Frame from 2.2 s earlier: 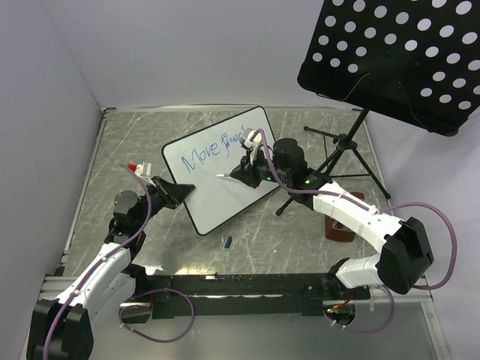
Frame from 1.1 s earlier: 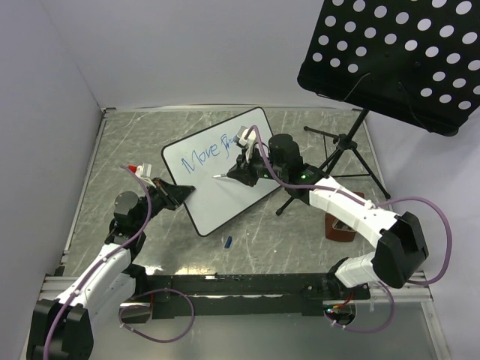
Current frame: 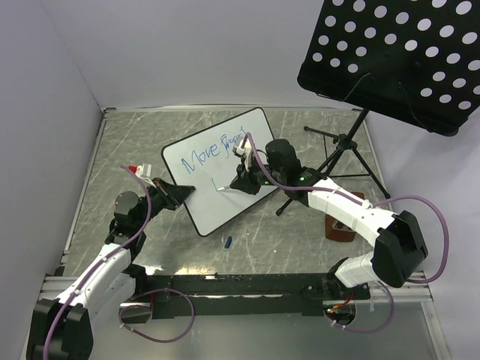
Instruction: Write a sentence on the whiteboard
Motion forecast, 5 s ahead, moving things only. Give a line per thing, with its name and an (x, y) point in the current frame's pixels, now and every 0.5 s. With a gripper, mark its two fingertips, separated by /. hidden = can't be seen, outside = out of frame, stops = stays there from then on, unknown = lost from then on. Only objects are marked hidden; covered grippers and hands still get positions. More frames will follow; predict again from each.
robot's right gripper: (230, 185)/(231, 183) (230, 185)/(231, 183) (230, 180)/(231, 178) (231, 178)/(232, 177) (232, 179)/(233, 177) (232, 182)/(233, 180) (230, 185)/(231, 183) (230, 181)/(231, 180) (237, 177)/(238, 175) stops

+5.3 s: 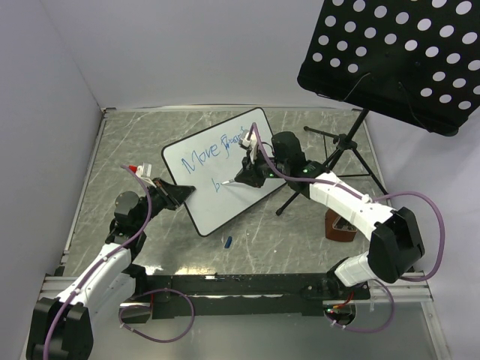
white marker pen: (239, 179) (238, 176) (239, 175) (239, 175) (238, 175) (236, 175) (242, 166) (241, 167) (241, 170) (242, 174) (244, 178)
robot's right gripper: (236, 178)/(236, 176) (235, 175)/(236, 173) (237, 173)/(238, 172) (237, 176)/(238, 175) (235, 178)/(236, 177) (233, 175)/(234, 174) (238, 165)/(239, 164) (238, 166)/(239, 164) (238, 169)/(239, 168) (239, 173)/(240, 171) (241, 177)/(242, 176)

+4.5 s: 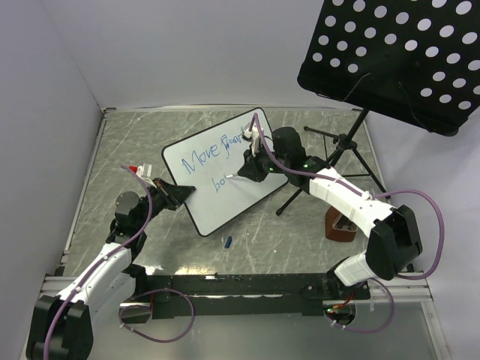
robot's right gripper: (238, 172)/(239, 171) (240, 177)/(241, 176) (242, 174)/(243, 172) (245, 172)/(246, 171) (246, 172)/(247, 171) (244, 170)/(245, 168) (244, 164)/(245, 163) (244, 165)/(245, 164) (244, 172)/(245, 171) stops

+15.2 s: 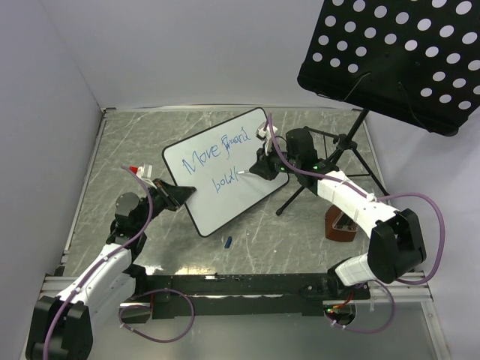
black-framed whiteboard: (227, 168) (227, 168) (227, 168) (227, 168) (227, 168) (227, 168) (227, 168) (226, 166) (222, 153) (215, 131) (214, 119)
white marker pen: (253, 170) (254, 171) (255, 170) (256, 166) (256, 167) (257, 173) (257, 179) (256, 179) (268, 177) (270, 182) (270, 183)
robot's left gripper: (194, 187)/(194, 187) (194, 187)/(194, 187) (194, 187)/(194, 187) (194, 187)/(194, 187) (194, 187)/(194, 187) (194, 187)/(194, 187) (194, 187)/(194, 187) (193, 187)/(194, 187) (184, 163)/(185, 163) (179, 131)/(179, 131) (175, 118)/(175, 118)
robot's right gripper: (250, 169)/(251, 168) (251, 171)/(252, 169) (253, 169)/(254, 168) (253, 165)/(254, 163) (253, 165)/(254, 164) (254, 171)/(255, 170) (253, 180)/(254, 179) (251, 173)/(252, 172) (266, 175)/(267, 173) (268, 180)/(269, 178) (266, 181)/(267, 179)

